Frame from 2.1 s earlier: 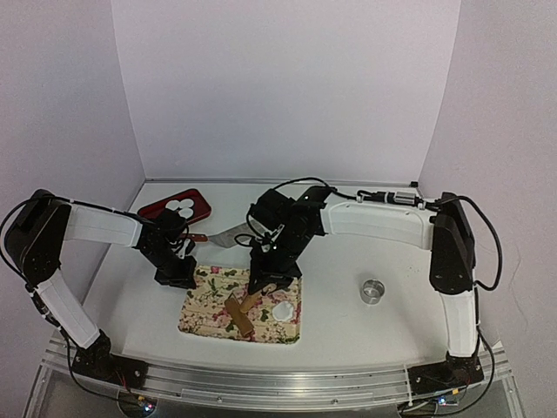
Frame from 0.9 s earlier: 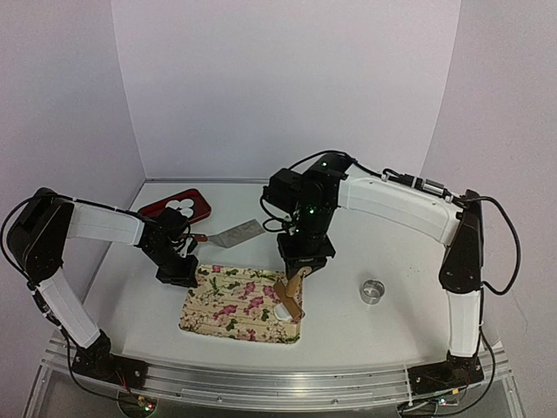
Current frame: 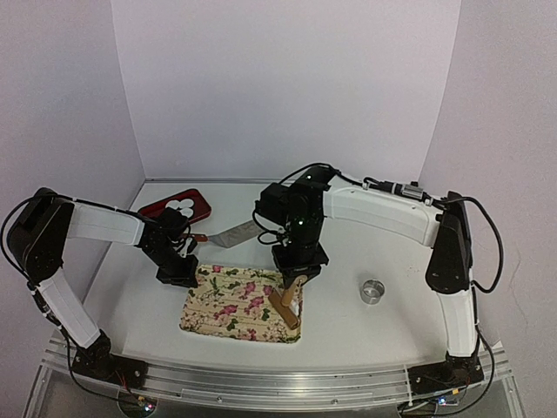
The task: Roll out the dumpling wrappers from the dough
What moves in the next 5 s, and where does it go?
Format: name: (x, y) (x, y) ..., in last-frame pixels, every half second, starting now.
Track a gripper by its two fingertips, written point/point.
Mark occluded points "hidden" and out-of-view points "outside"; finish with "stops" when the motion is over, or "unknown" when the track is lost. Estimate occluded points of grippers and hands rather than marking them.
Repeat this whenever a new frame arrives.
floral tray: (244, 303) (244, 303) (242, 306) (241, 309) (239, 312) (238, 312) (229, 313) (220, 313) stops
white dough piece: (287, 309) (286, 310) (285, 310) (283, 311) (282, 311) (280, 311) (265, 311) (253, 309) (251, 309) (249, 310) (246, 311)
wooden dough roller: (287, 302) (285, 305) (291, 302) (297, 299) (302, 296) (295, 299) (279, 298) (265, 297) (259, 298) (260, 299) (264, 300)
left gripper: (197, 283)/(194, 287) (197, 283)/(194, 287) (200, 277)/(191, 281) (204, 271)/(188, 275) (209, 266)/(187, 268) (219, 267)/(201, 265) (222, 277)/(201, 274) (205, 272)/(181, 274) (183, 286)/(160, 293) (174, 296)/(157, 303) (171, 300)/(161, 306)
right gripper: (285, 287)/(297, 290) (285, 289)/(295, 293) (289, 286)/(300, 289) (294, 283)/(305, 286) (297, 281)/(309, 283) (288, 283)/(301, 285) (274, 282)/(287, 284) (262, 281)/(274, 284) (256, 283)/(268, 287) (258, 285)/(270, 289) (262, 286)/(273, 290)

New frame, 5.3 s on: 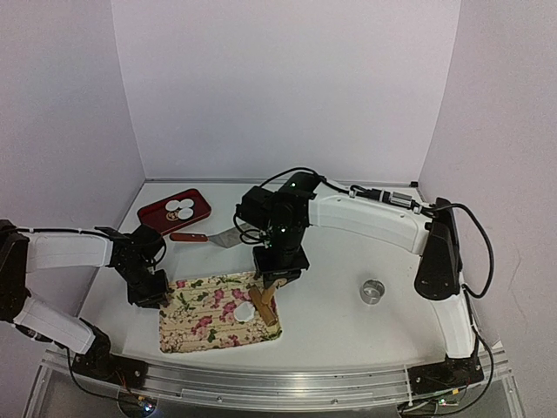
floral tray: (218, 313) (223, 310) (228, 306) (236, 308) (242, 311) stops
white dough piece: (245, 312) (249, 308) (253, 305) (262, 310) (269, 316) (272, 316) (273, 316) (272, 317) (268, 320) stops
wooden dough roller: (266, 300) (264, 299) (261, 297) (266, 295) (273, 297) (275, 302) (276, 304) (275, 307) stops
left gripper: (170, 302)/(164, 307) (172, 300)/(167, 305) (175, 297)/(171, 302) (185, 294)/(181, 298) (193, 292)/(189, 296) stops
right gripper: (265, 286)/(276, 291) (262, 285)/(273, 289) (260, 284)/(270, 286) (263, 283)/(274, 285) (269, 286)/(280, 288) (272, 291)/(282, 293) (273, 294)/(283, 296) (272, 297)/(282, 299) (268, 301)/(278, 303) (269, 301)/(279, 303) (278, 294)/(288, 298)

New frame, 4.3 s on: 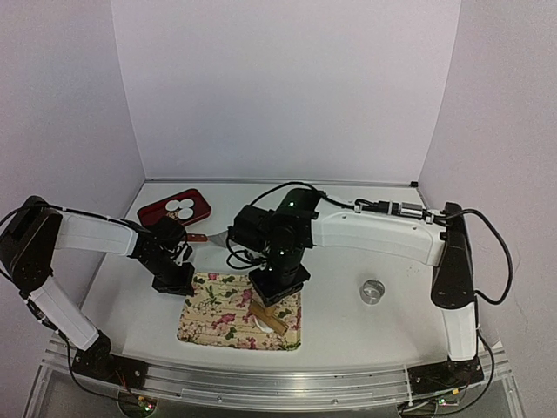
floral tray: (241, 312) (241, 312) (241, 312) (243, 311) (244, 310) (246, 309) (251, 303) (255, 295) (257, 296) (260, 298) (262, 300)
white dough piece: (266, 322) (267, 321) (267, 321) (274, 319) (281, 316) (288, 313) (294, 305) (296, 299) (296, 303) (296, 310) (295, 316)
wooden dough roller: (270, 313) (273, 310) (277, 309) (283, 306) (290, 304) (297, 301) (303, 292) (301, 267) (300, 275) (300, 290) (300, 303)
left gripper: (193, 292)/(190, 296) (193, 292)/(190, 296) (193, 292)/(190, 296) (194, 292)/(191, 297) (195, 293)/(191, 297) (196, 293)/(192, 298) (200, 290)/(196, 295) (206, 280)/(203, 284) (211, 277)/(208, 280) (216, 274)/(212, 277) (220, 272)/(217, 275)
right gripper: (265, 304)/(276, 306) (276, 296)/(285, 299) (283, 291)/(292, 295) (290, 288)/(300, 292) (298, 284)/(307, 288) (305, 281)/(315, 284) (312, 273)/(321, 276) (309, 247)/(319, 251) (307, 256)/(317, 259) (306, 271)/(316, 274) (304, 285)/(313, 288)

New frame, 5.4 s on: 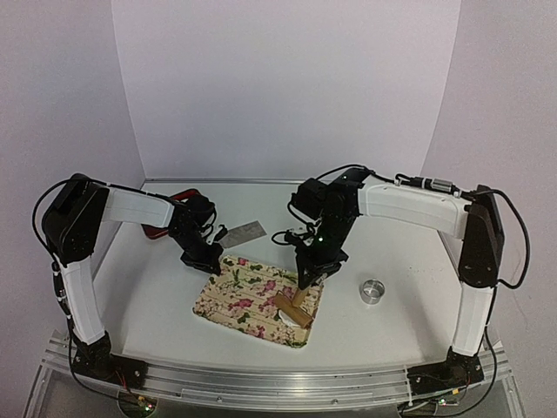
wooden dough roller: (296, 306) (290, 299) (288, 302) (287, 304) (286, 306) (284, 307) (284, 307) (285, 307) (288, 305) (296, 301) (302, 283)
left gripper: (220, 272)/(217, 275) (224, 267)/(220, 270) (219, 275)/(208, 277) (214, 282)/(201, 284) (212, 288)/(204, 291) (212, 289)/(204, 292) (206, 292)/(193, 295) (200, 298)/(192, 301) (198, 301)/(194, 305) (198, 301)/(194, 305) (203, 296)/(199, 299)
right gripper: (299, 287)/(309, 290) (291, 281)/(301, 284) (289, 285)/(299, 287) (288, 288)/(298, 289) (288, 290)/(298, 292) (287, 291)/(297, 293) (287, 292)/(297, 293) (288, 291)/(298, 293) (292, 289)/(302, 291) (302, 283)/(312, 286) (307, 264)/(317, 267)

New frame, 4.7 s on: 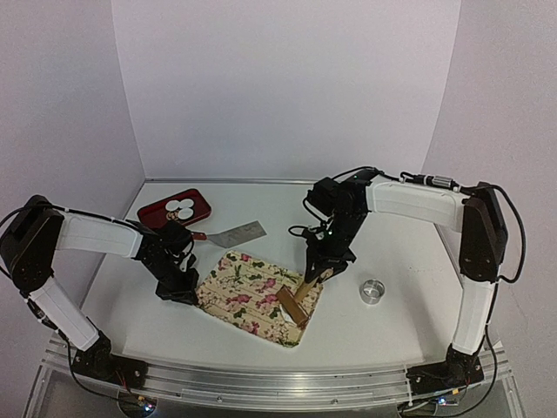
floral tray: (259, 298) (265, 292) (271, 291) (272, 289) (272, 289) (273, 289) (272, 289) (269, 288) (269, 288) stops
white dough piece: (292, 313) (299, 307) (303, 306) (305, 305) (304, 305) (306, 303) (308, 304) (303, 304) stops
wooden dough roller: (298, 300) (303, 274) (303, 282) (305, 293) (305, 298) (299, 303) (297, 292) (307, 292) (303, 292) (301, 285) (302, 290)
left gripper: (198, 301)/(194, 305) (205, 293)/(202, 296) (211, 287)/(208, 291) (213, 286)/(210, 289) (213, 286)/(210, 289) (214, 286)/(210, 289) (213, 286)/(209, 290) (210, 289)/(206, 292) (210, 287)/(207, 290) (215, 282)/(211, 287) (215, 282)/(211, 286)
right gripper: (305, 281)/(315, 284) (308, 255)/(318, 258) (309, 263)/(319, 266) (309, 275)/(319, 279) (310, 280)/(320, 283) (305, 284)/(316, 287) (302, 274)/(312, 277) (316, 275)/(325, 278) (314, 275)/(322, 279) (308, 267)/(318, 271) (309, 271)/(318, 276)

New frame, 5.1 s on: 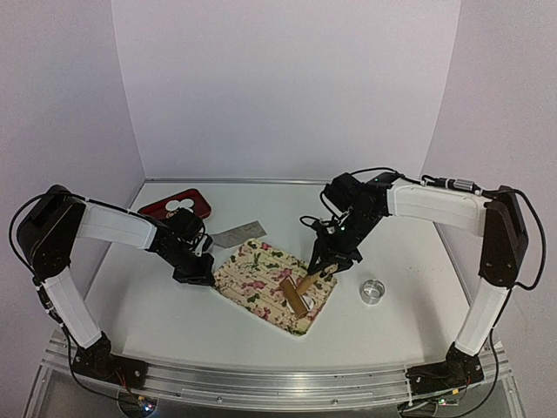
floral tray: (273, 286) (271, 285) (268, 285) (263, 283) (259, 281) (257, 283) (260, 294) stops
white dough piece: (299, 304) (294, 305) (289, 305) (290, 302) (292, 298) (288, 301) (285, 318) (284, 322) stops
wooden dough roller: (301, 292) (298, 293) (296, 294) (298, 291) (303, 283) (311, 272) (294, 300) (284, 307) (281, 316) stops
left gripper: (215, 282)/(211, 286) (212, 283)/(209, 286) (209, 283)/(206, 286) (206, 283)/(202, 287) (201, 283)/(198, 287) (200, 277)/(196, 280) (207, 272)/(203, 276) stops
right gripper: (308, 273)/(318, 278) (306, 275)/(316, 279) (304, 277)/(314, 281) (307, 275)/(316, 279) (312, 268)/(321, 272) (315, 256)/(325, 260) (299, 282)/(308, 285) (282, 297)/(292, 299) (277, 310)/(288, 311) (275, 316)/(287, 317) (275, 317)/(287, 318)

